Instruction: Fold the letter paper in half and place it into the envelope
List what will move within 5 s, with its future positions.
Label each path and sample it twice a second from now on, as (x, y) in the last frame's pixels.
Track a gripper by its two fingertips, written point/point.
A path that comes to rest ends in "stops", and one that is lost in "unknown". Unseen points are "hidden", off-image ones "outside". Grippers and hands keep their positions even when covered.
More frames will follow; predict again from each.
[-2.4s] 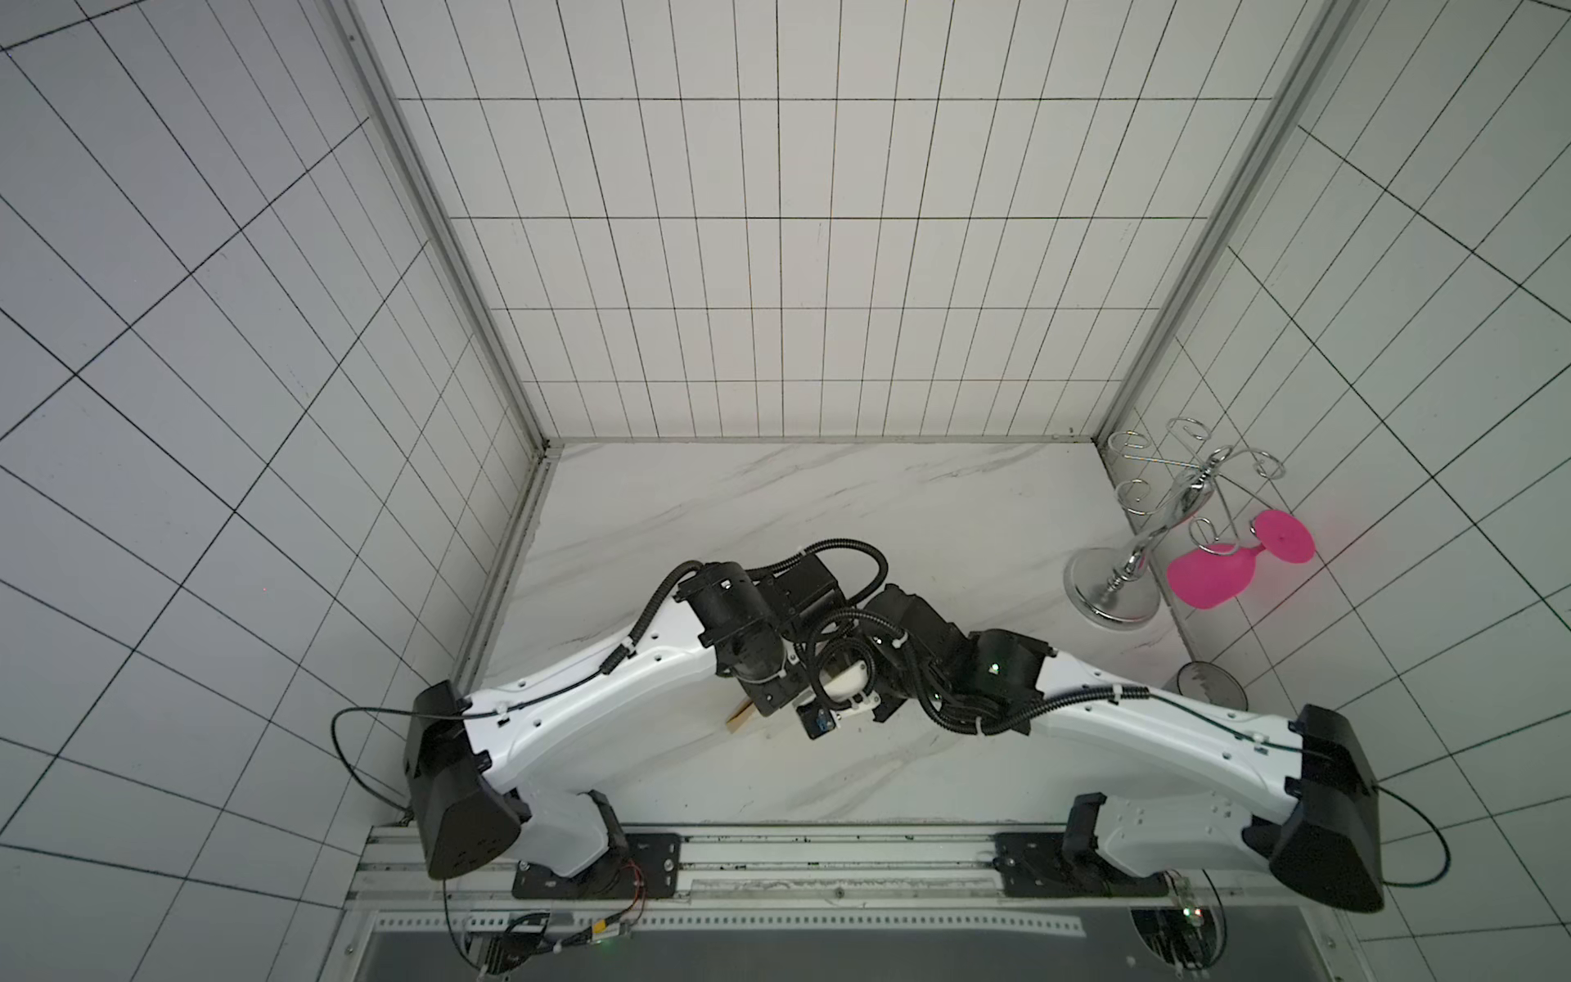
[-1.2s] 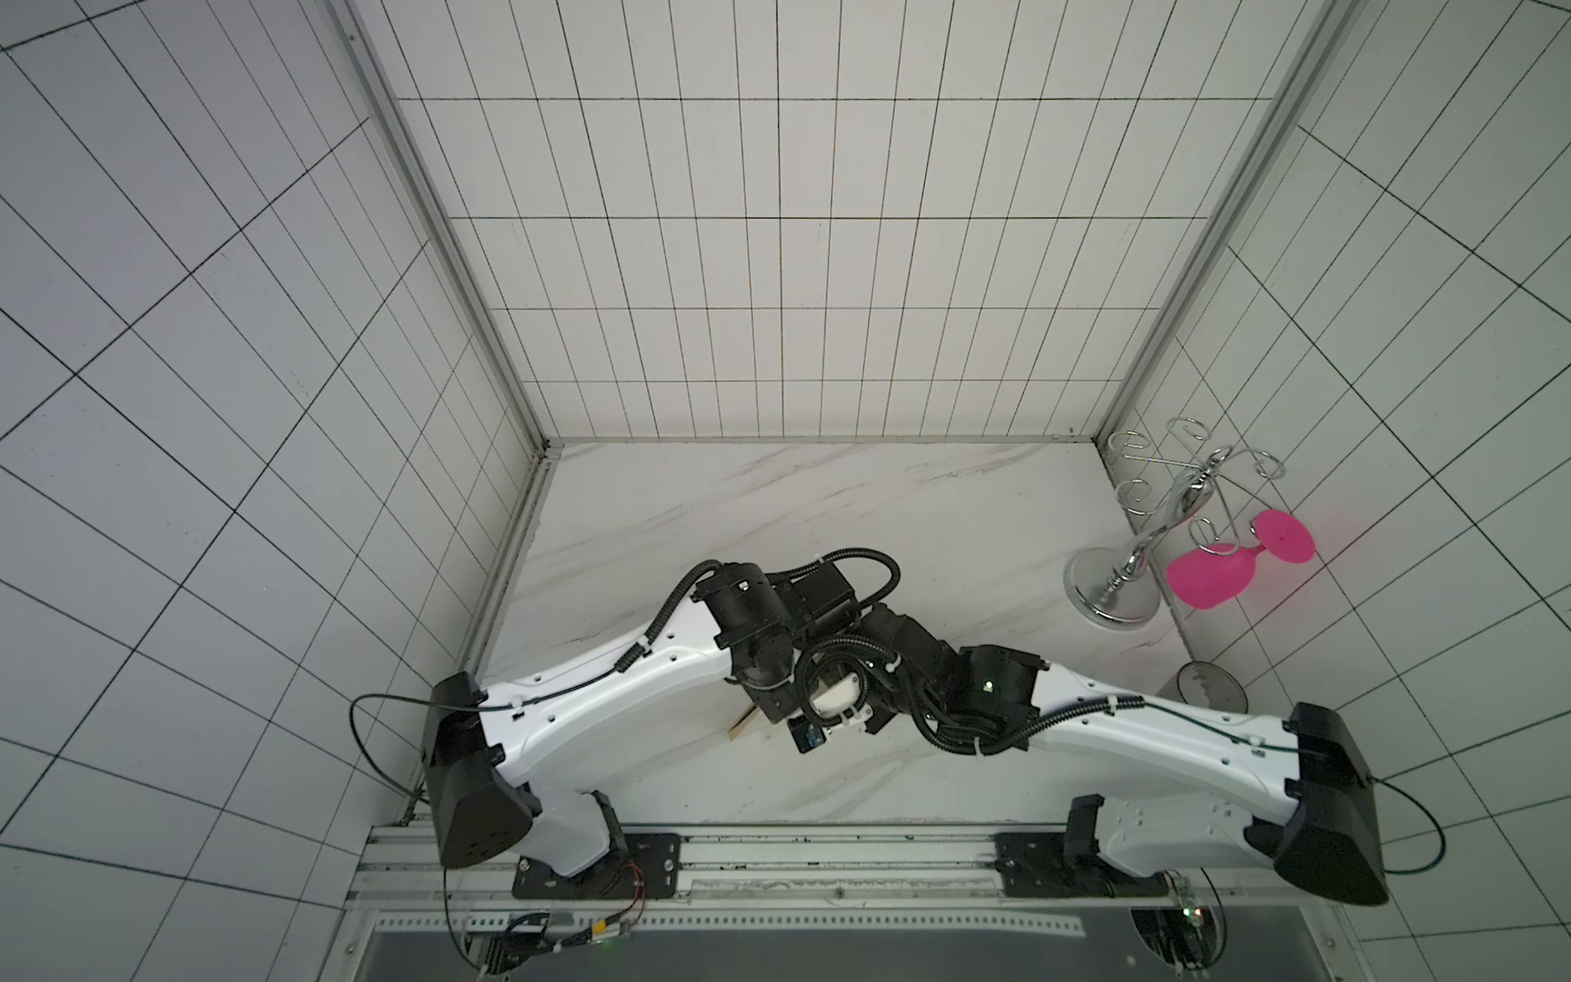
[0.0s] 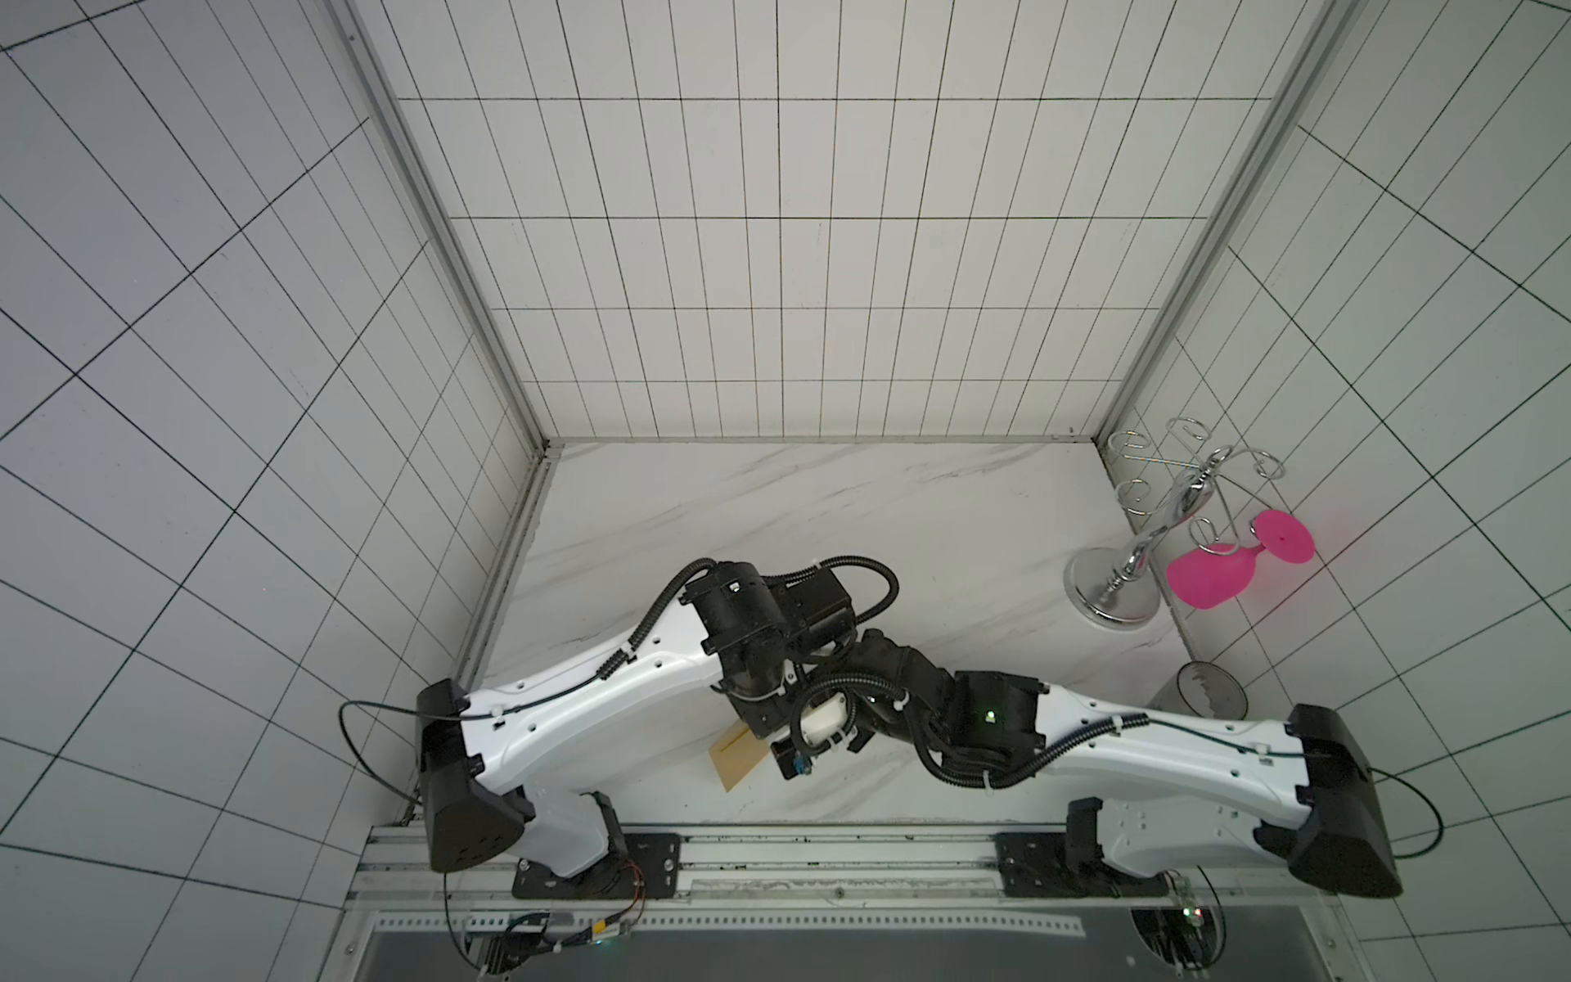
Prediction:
brown envelope: (778, 729) (780, 727) (779, 725) (780, 726) (810, 719) (816, 719) (829, 729) (836, 734) stops
robot's left gripper: (764, 706)/(766, 709) (770, 709)/(772, 711) (770, 705)/(772, 708) (769, 704)/(771, 707) (827, 685)/(829, 688) (833, 695)/(834, 698) (794, 686)/(816, 719) (788, 702)/(812, 735) (805, 716)/(824, 742) (817, 724)/(819, 727) (821, 728)/(823, 731)
robot's right gripper: (796, 683)/(795, 681) (800, 691)/(799, 689) (799, 693)/(798, 691) (801, 690)/(800, 687) (809, 718)/(807, 716) (810, 714)/(809, 711) (829, 716)/(828, 714) (839, 725)/(838, 723) stops

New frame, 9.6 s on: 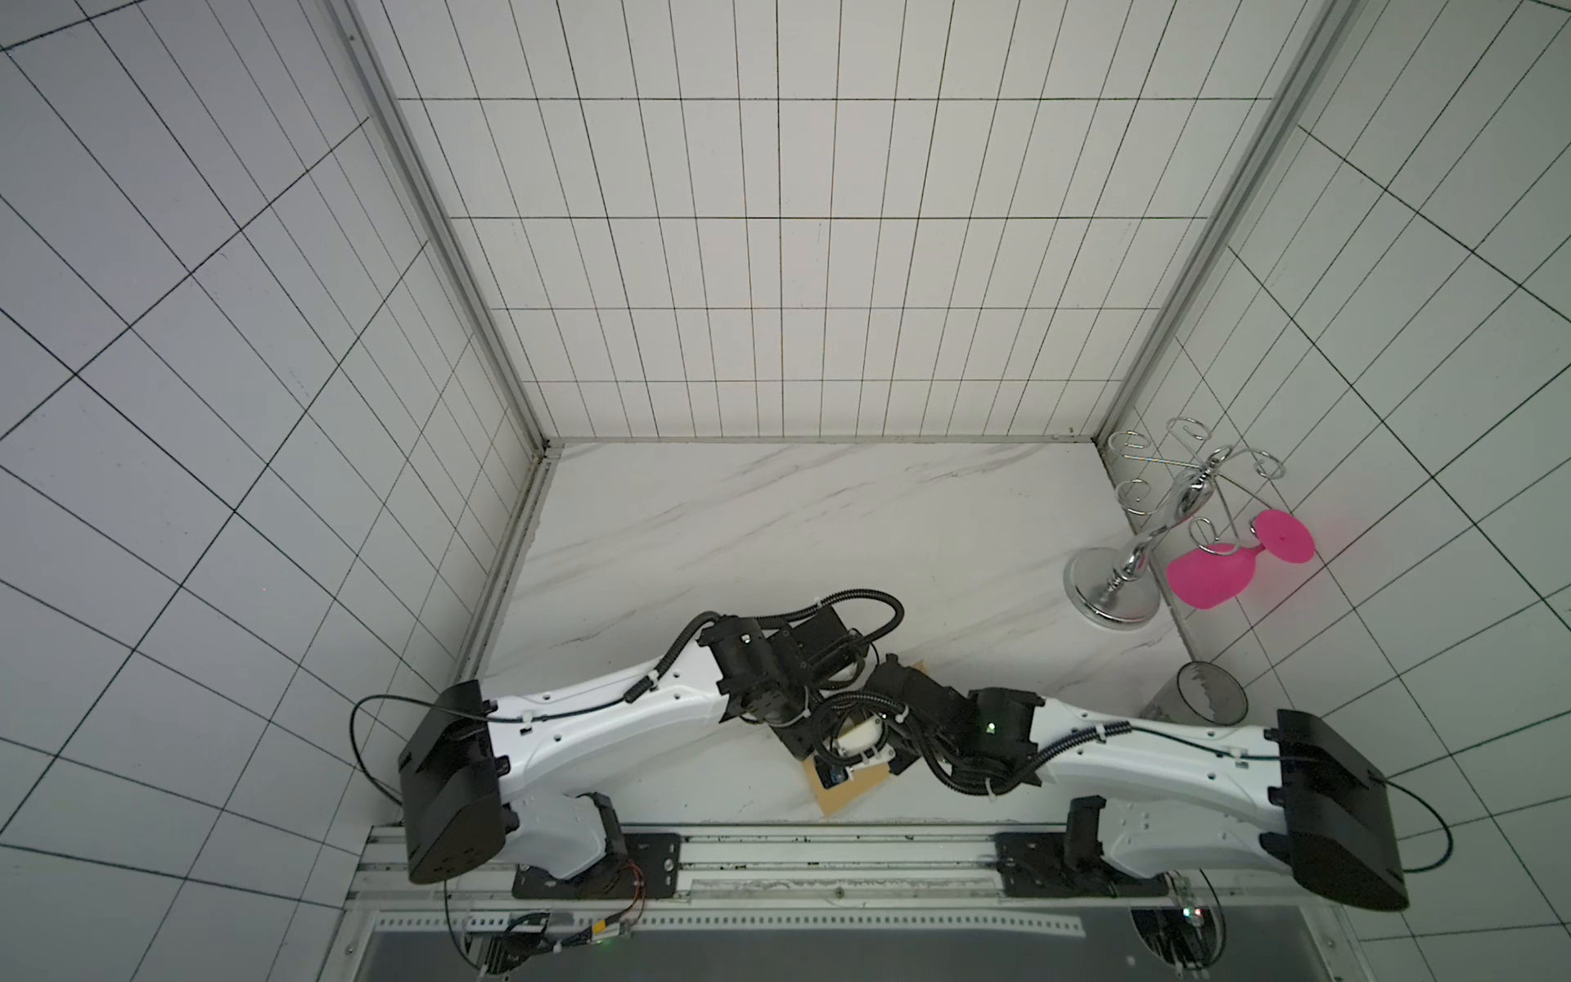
brown envelope: (862, 741) (862, 744) (863, 738) (861, 731) (854, 721) (850, 713) (841, 713) (845, 700) (848, 689) (848, 682) (848, 674)
robot's left gripper: (797, 708)/(824, 738) (812, 706)/(835, 733) (829, 723)/(831, 725) (828, 722)/(830, 724) (821, 721)/(823, 723) (802, 705)/(804, 707) (790, 700)/(792, 701) (784, 690)/(786, 691) (816, 674)/(818, 675) stops
robot's right gripper: (853, 712)/(852, 710) (860, 718)/(858, 716) (854, 715)/(853, 713) (846, 714)/(844, 712) (852, 726)/(837, 690) (872, 723)/(848, 657) (880, 693)/(885, 621) (899, 622)/(901, 621) (885, 635)/(887, 633) (838, 644)/(840, 644) (817, 649)/(818, 649)

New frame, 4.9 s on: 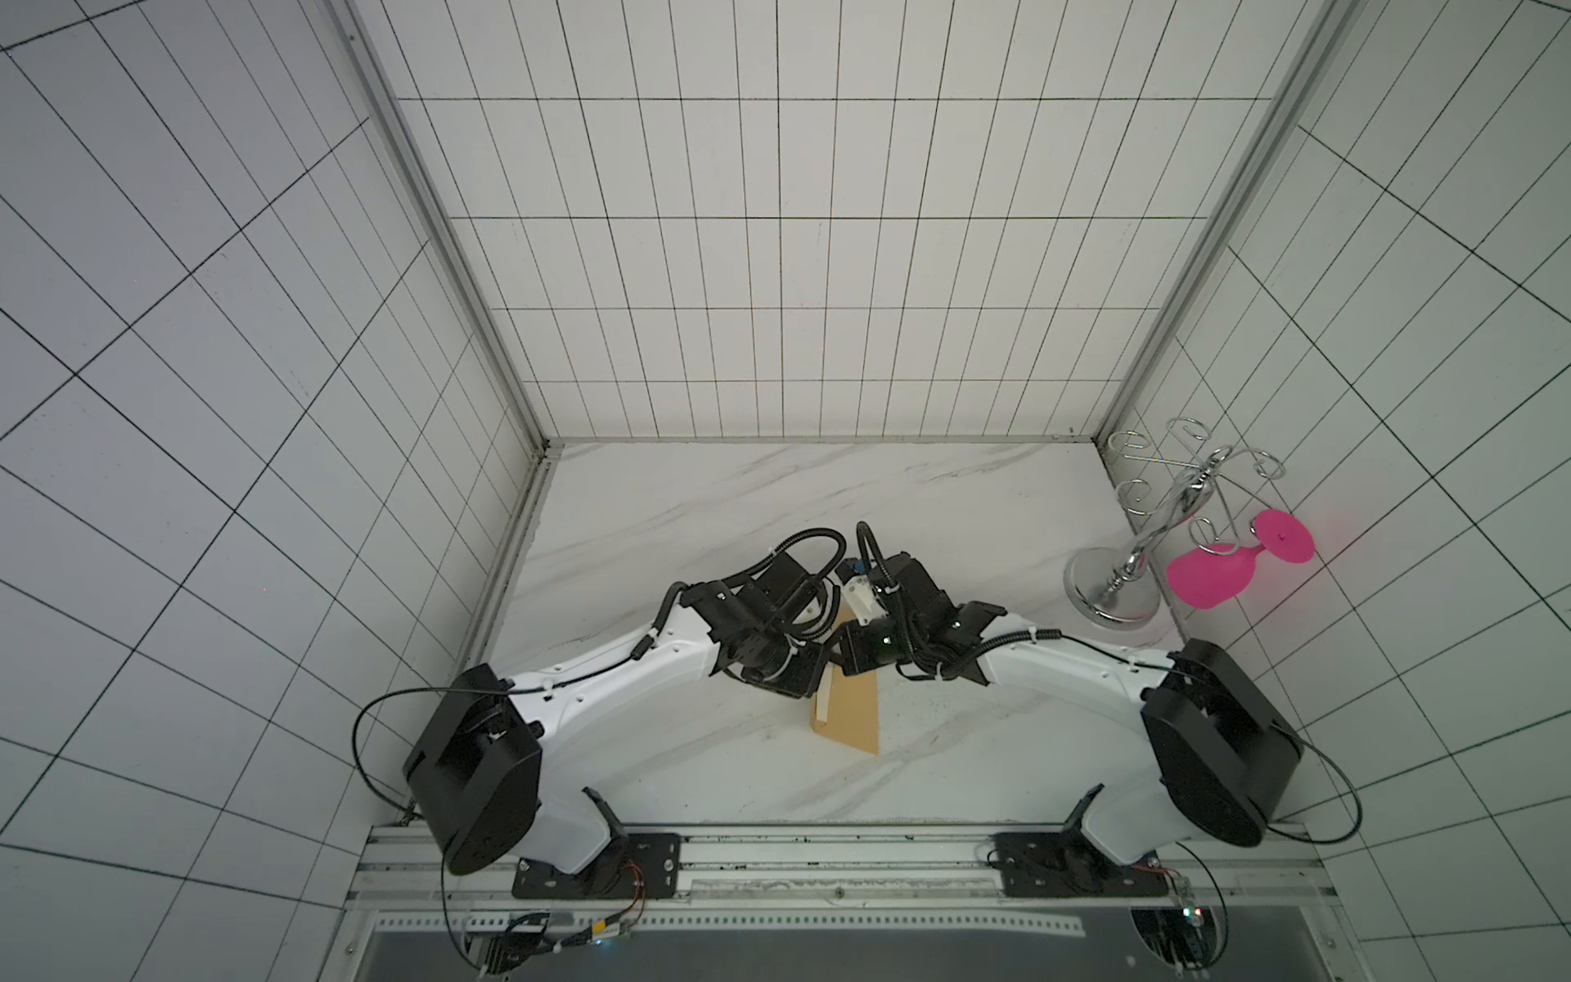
brown envelope: (847, 675) (853, 671) (841, 672) (835, 671) (837, 655) (836, 652) (831, 650) (830, 648) (828, 649) (822, 648) (814, 641)
robot's left gripper: (815, 687)/(818, 687) (817, 686)/(819, 687) (808, 684)/(810, 684) (790, 671)/(793, 672) (793, 662)/(816, 667) (755, 600)/(763, 600) (794, 609)/(800, 609) (821, 635)/(826, 635) (821, 635)/(825, 635) (815, 637)/(819, 638) (815, 624)/(818, 625)
robot's right gripper: (820, 651)/(822, 651) (813, 655)/(814, 654) (816, 652)/(817, 652) (874, 614)/(881, 613) (889, 667)/(894, 667) (876, 672)/(879, 672) (862, 672)/(864, 672) (852, 671)/(853, 671) (882, 599)/(884, 600) (881, 606)/(883, 606) (874, 679)/(876, 679)

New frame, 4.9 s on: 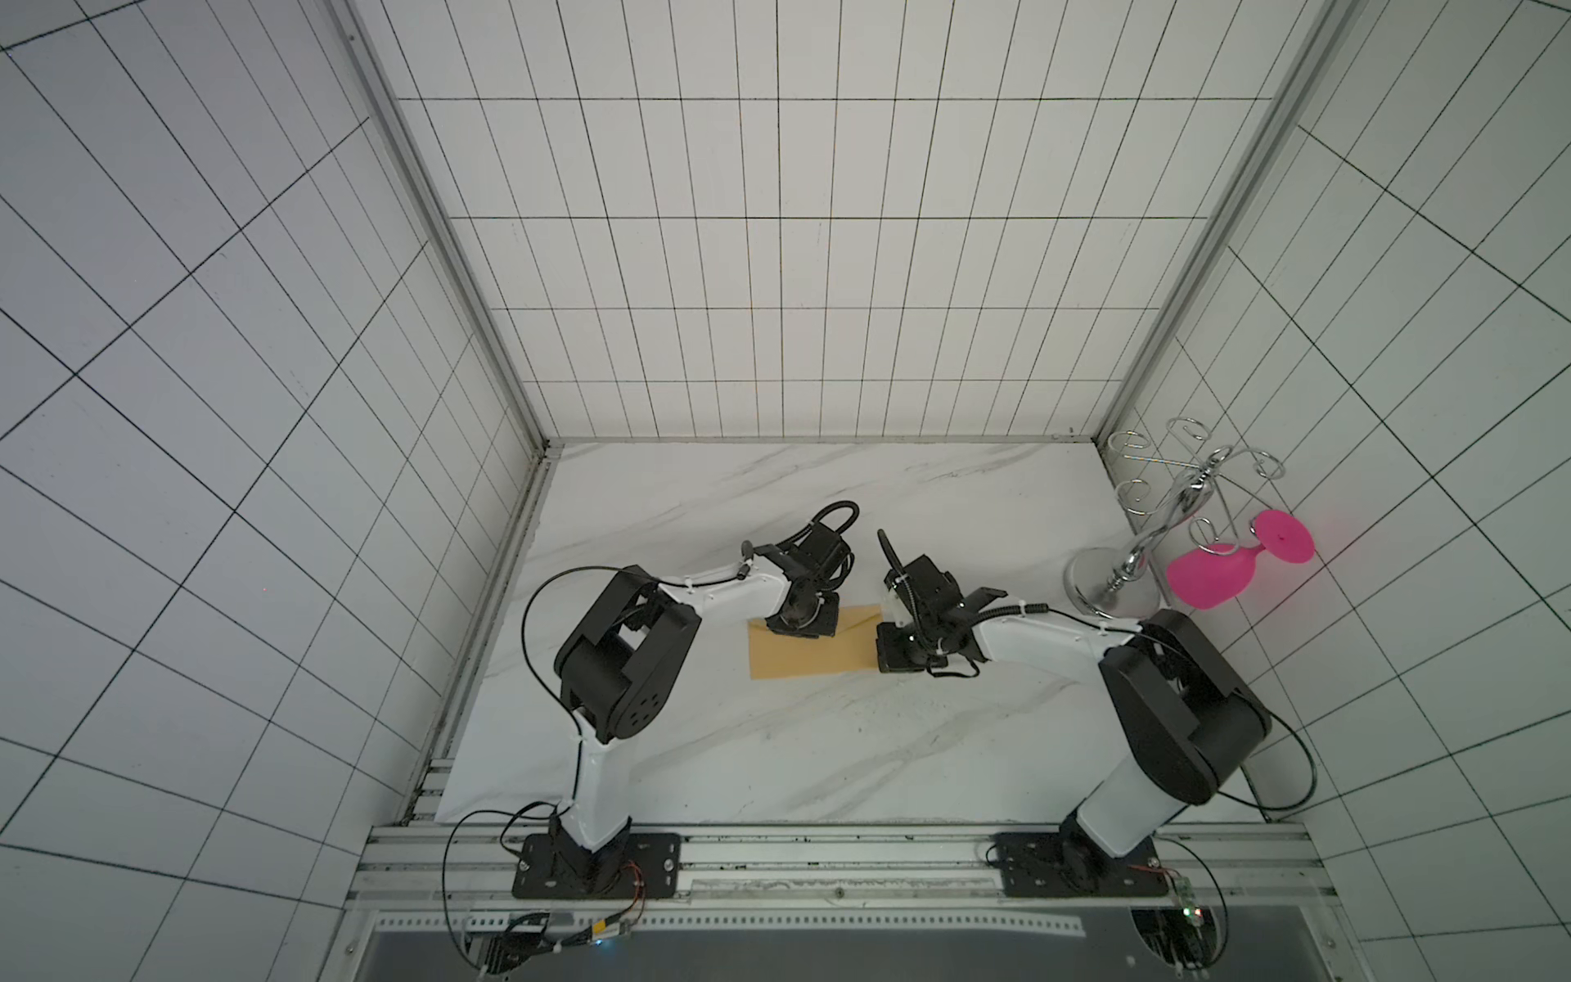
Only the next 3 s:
robot's left gripper: (812, 628)/(817, 629) (807, 626)/(815, 627) (674, 501)/(731, 489) (562, 621)/(620, 595) (585, 587)/(640, 572) (576, 562)/(634, 545) (582, 563)/(640, 547)
robot's right gripper: (879, 661)/(881, 661) (886, 650)/(910, 649) (994, 523)/(1060, 539) (995, 581)/(1057, 587) (988, 560)/(1047, 561) (1012, 569)/(1073, 578) (1016, 561)/(1078, 572)

